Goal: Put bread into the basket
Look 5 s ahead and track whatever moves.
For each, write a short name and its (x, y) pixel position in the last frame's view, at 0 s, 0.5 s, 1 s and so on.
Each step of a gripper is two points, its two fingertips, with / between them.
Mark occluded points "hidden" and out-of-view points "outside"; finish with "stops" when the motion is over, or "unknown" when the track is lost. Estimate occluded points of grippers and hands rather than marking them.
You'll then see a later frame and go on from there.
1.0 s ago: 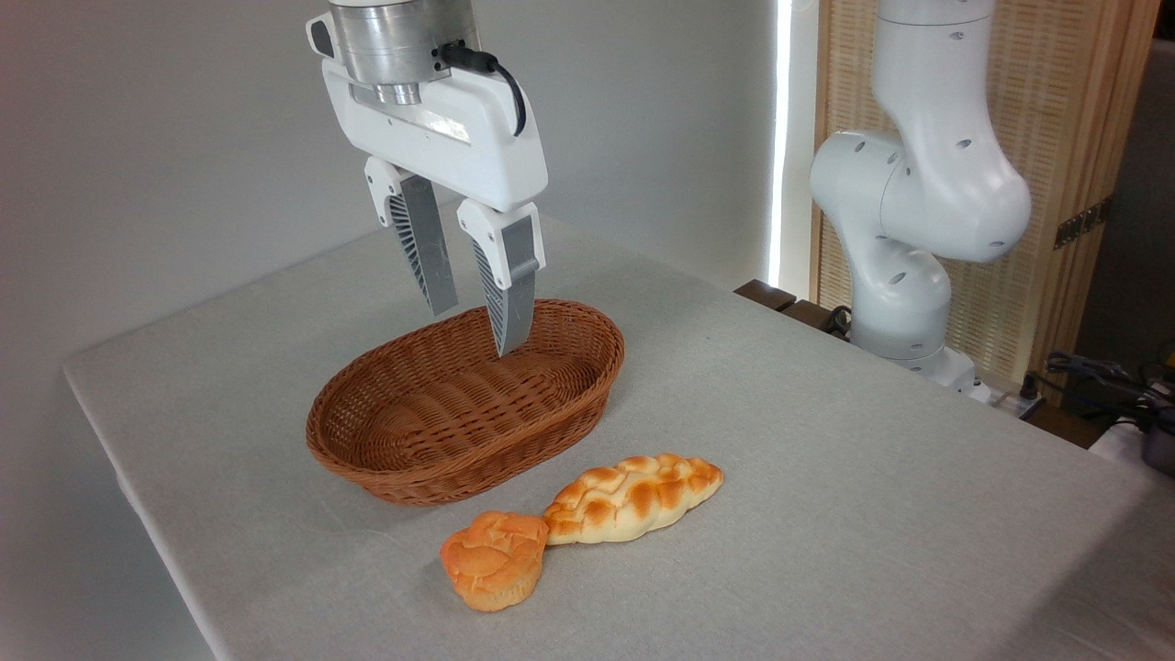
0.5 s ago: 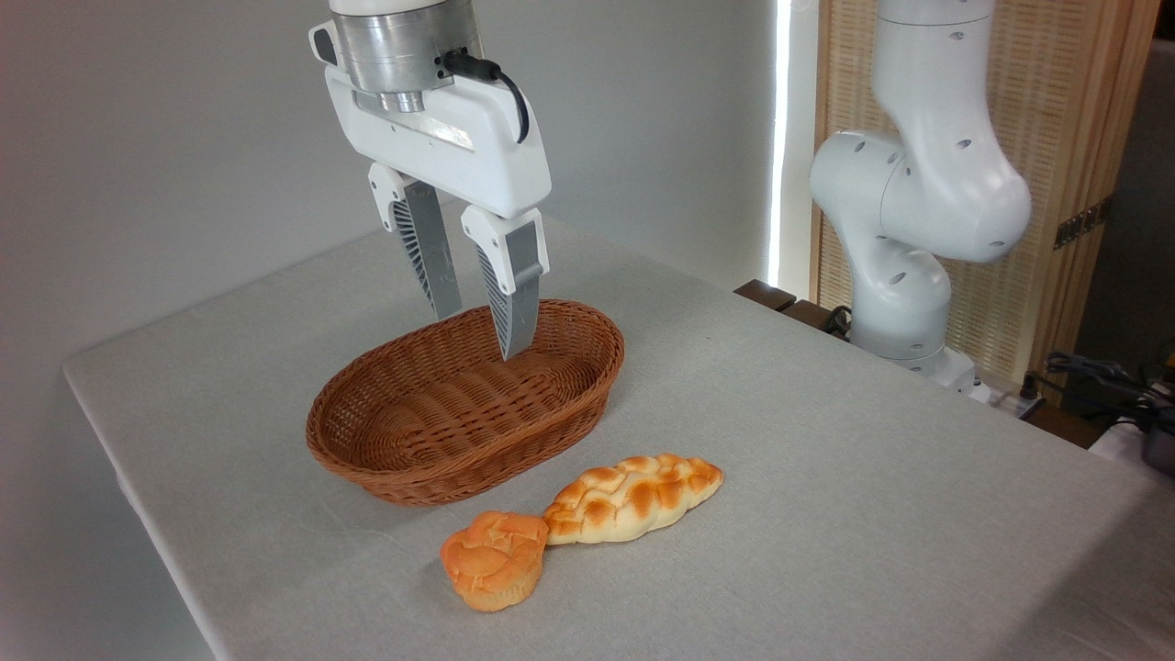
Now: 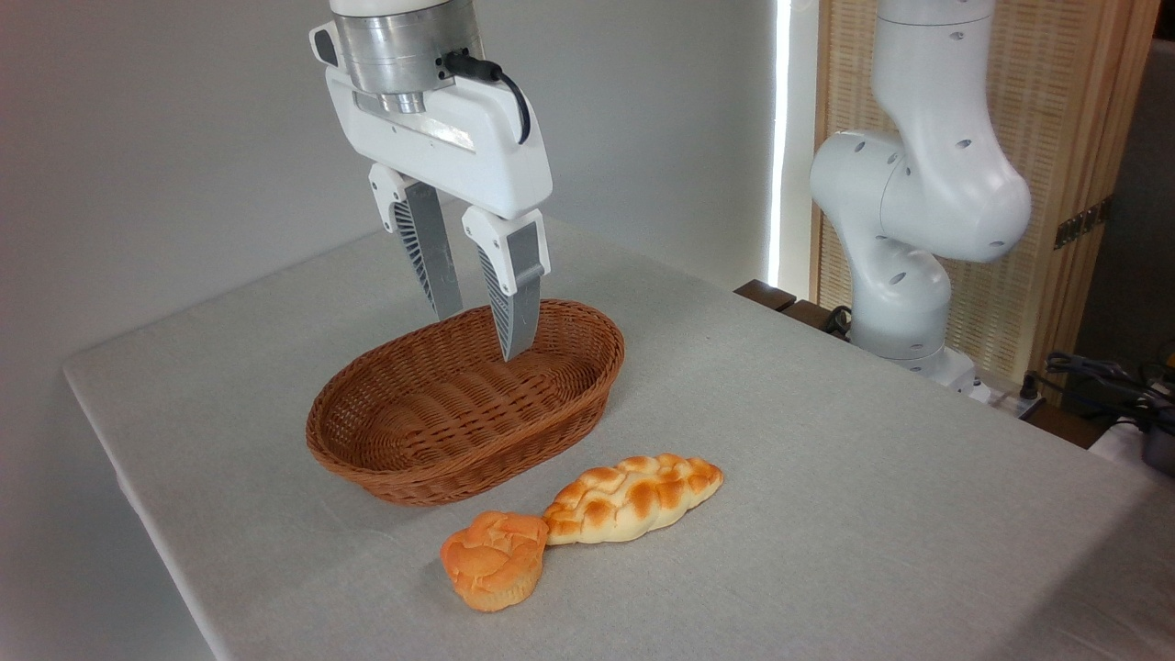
braided bread loaf: (632, 498) (632, 498) (632, 498) (632, 498) (632, 498) (632, 498) (632, 498) (632, 499) (632, 499) (627, 465) (599, 424)
robot gripper: (452, 316)/(518, 354) (452, 316)/(520, 354) (452, 316)/(520, 356) (452, 316)/(520, 356) (448, 360)/(512, 404) (489, 386)/(549, 431) (569, 426)/(625, 472) (608, 470)/(659, 516) (616, 484)/(660, 522) (615, 445)/(656, 482) (590, 400)/(630, 436)

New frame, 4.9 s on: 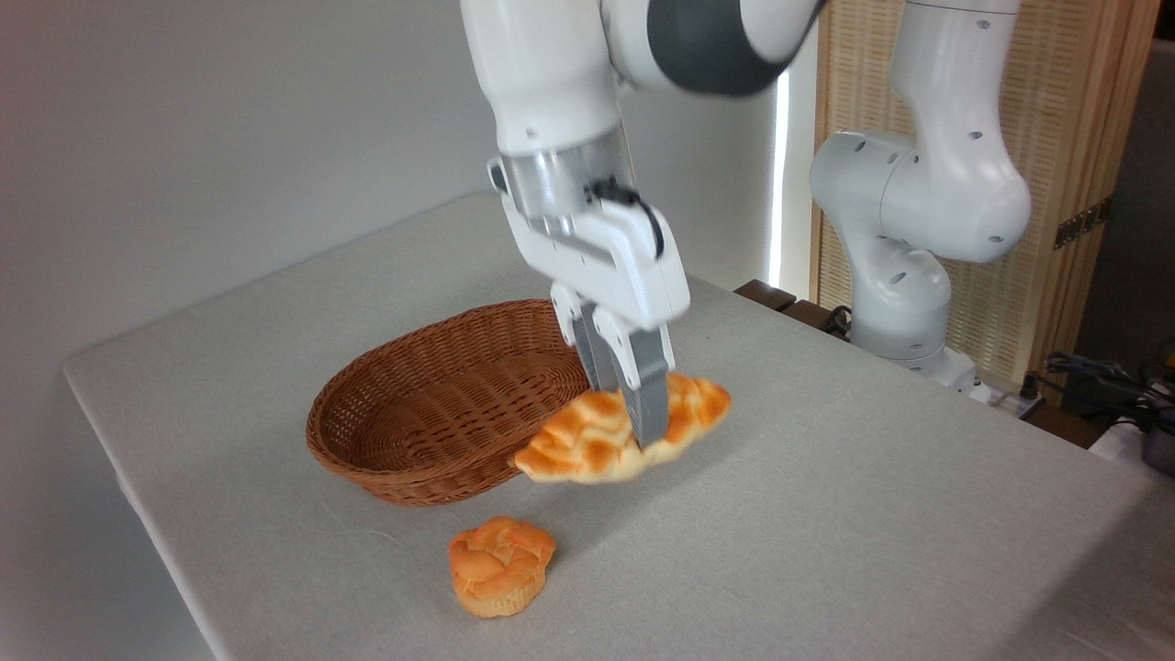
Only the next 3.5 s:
braided bread loaf: (622, 430) (505, 401) (431, 389) (434, 419) (438, 429) stops
robot gripper: (613, 406)/(654, 442) (498, 378)/(533, 410) (425, 368)/(456, 397) (422, 374)/(462, 406) (440, 342)/(492, 378) (447, 327)/(504, 366) (451, 319)/(510, 359) (455, 310)/(516, 353)

